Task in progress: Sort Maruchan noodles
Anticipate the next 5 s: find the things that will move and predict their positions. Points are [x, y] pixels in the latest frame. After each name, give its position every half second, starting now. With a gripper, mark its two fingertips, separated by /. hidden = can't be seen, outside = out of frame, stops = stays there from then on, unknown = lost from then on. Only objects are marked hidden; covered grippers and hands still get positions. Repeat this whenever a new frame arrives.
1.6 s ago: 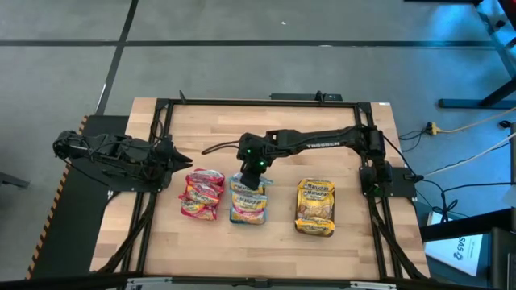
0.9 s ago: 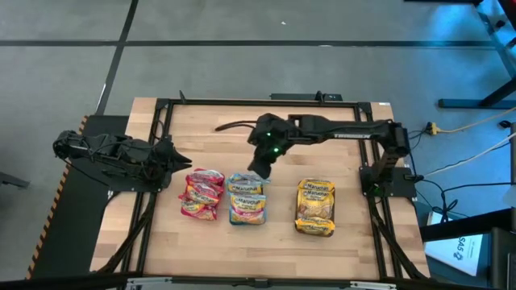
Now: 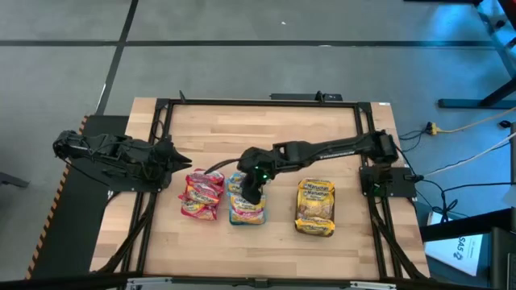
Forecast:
robot's left gripper: [192, 162]/[192, 166] [192, 162]/[192, 166] [192, 162]/[192, 166] [192, 162]/[192, 166] [192, 162]/[192, 166] [195, 171]/[194, 174] [190, 188]/[189, 191] [190, 183]/[189, 187] [189, 184]/[188, 187] [190, 189]/[189, 192] [189, 192]/[189, 194]
robot's right gripper: [242, 185]/[242, 184] [231, 190]/[231, 189] [240, 187]/[241, 186] [245, 187]/[245, 186] [244, 179]/[244, 179] [266, 174]/[266, 174] [269, 178]/[270, 178] stops

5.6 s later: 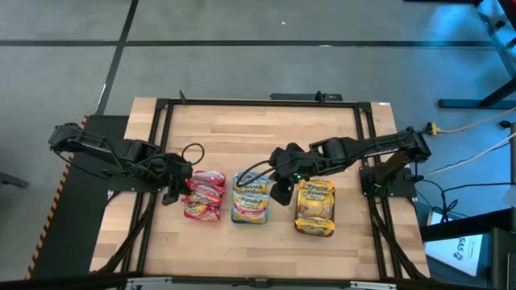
robot's left gripper: [189, 194]/[189, 195] [192, 190]/[192, 191] [186, 196]/[185, 199] [184, 198]/[184, 201] [185, 200]/[185, 203] [187, 197]/[187, 201] [188, 201]/[188, 204] stops

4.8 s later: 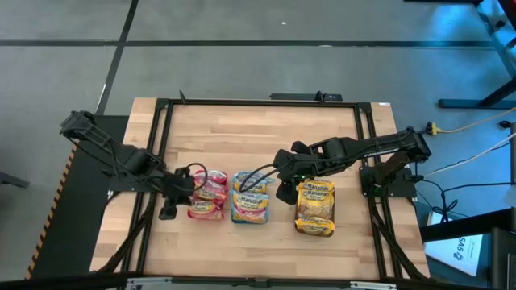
red Maruchan noodle packet: [206, 207] [203, 206] [200, 203] [198, 203] [197, 207] [194, 213] [196, 219] [198, 225] stops
robot's left gripper: [191, 205]/[191, 205] [191, 201]/[191, 201] [193, 197]/[193, 197] [193, 192]/[193, 192] [194, 196]/[194, 196] [186, 215]/[186, 215] [189, 222]/[189, 222] [193, 220]/[192, 223] [189, 190]/[188, 193] [176, 170]/[176, 173] [176, 170]/[175, 173]
robot's right gripper: [278, 177]/[279, 176] [278, 177]/[279, 176] [278, 177]/[279, 176] [278, 175]/[278, 174] [278, 175]/[278, 175] [278, 176]/[278, 175] [275, 178]/[275, 177] [274, 185]/[274, 184] [252, 189]/[252, 188] [222, 200]/[222, 195] [198, 185]/[199, 174]

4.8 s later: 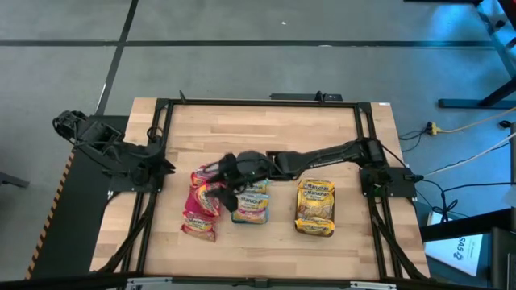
robot's left gripper: [176, 170]/[176, 173] [171, 168]/[170, 171] [171, 167]/[171, 170] [171, 167]/[171, 170] [171, 167]/[171, 170] [172, 167]/[171, 170] [172, 167]/[171, 170] [172, 167]/[171, 170] [171, 168]/[171, 171] [180, 175]/[179, 179] [186, 175]/[186, 179]
robot's right gripper: [206, 194]/[208, 183] [204, 183]/[206, 173] [202, 190]/[205, 179] [207, 189]/[211, 179] [206, 187]/[208, 180] [204, 188]/[207, 181] stops

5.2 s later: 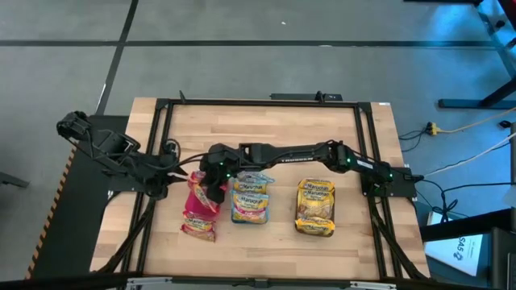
robot's left gripper: [188, 176]/[187, 181] [192, 178]/[191, 183] [195, 180]/[194, 184] [194, 183]/[194, 184] [193, 183]/[193, 183] [193, 182]/[192, 183] [176, 189]/[176, 191] [169, 206]/[168, 207] [174, 209]/[174, 211] [182, 209]/[181, 211] [185, 208]/[185, 210]
robot's right gripper: [200, 184]/[200, 184] [196, 179]/[196, 179] [194, 181]/[194, 181] [196, 183]/[196, 183] [198, 187]/[198, 183] [208, 190]/[210, 183] [213, 199]/[215, 191] [231, 194]/[234, 185] [268, 187]/[271, 178] [300, 170]/[301, 168] [313, 180]/[314, 179]

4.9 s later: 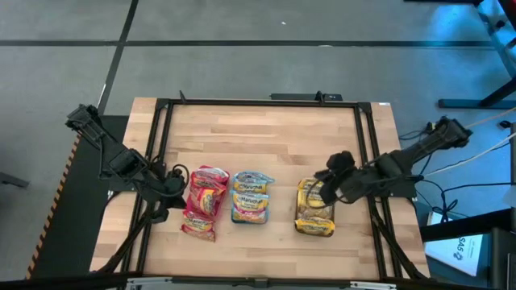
red Maruchan noodle packet: [198, 226] [198, 226] [198, 226] [198, 226] [199, 226] [202, 226] [203, 213] [202, 207] [202, 205] [202, 202] [203, 200]
robot's left gripper: [187, 207]/[186, 209] [186, 213]/[185, 216] [188, 214]/[186, 221] [192, 219]/[190, 226] [193, 219]/[192, 223] [194, 226]/[194, 226] [197, 205]/[197, 205] [200, 193]/[200, 193] [201, 191]/[201, 191] stops
robot's right gripper: [315, 174]/[316, 172] [311, 184]/[311, 182] stops

